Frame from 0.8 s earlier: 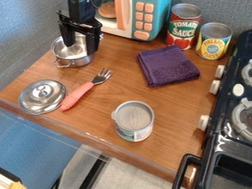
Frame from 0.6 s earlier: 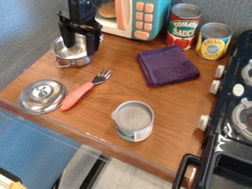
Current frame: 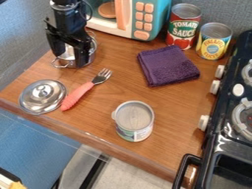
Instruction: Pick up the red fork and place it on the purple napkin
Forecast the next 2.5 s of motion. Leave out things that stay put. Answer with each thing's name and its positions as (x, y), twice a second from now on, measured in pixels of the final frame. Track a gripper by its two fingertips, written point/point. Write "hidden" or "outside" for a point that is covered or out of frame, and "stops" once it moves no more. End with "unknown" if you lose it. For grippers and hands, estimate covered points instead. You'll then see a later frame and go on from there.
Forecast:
red-handled fork: (85, 90) (86, 90) (90, 93) (91, 84) (128, 57) (153, 56)
black robot gripper: (58, 56)/(81, 67) (64, 79)/(85, 92) (73, 91)/(88, 100) (77, 85)/(89, 93) (115, 61)/(128, 68) (141, 60)/(154, 67)

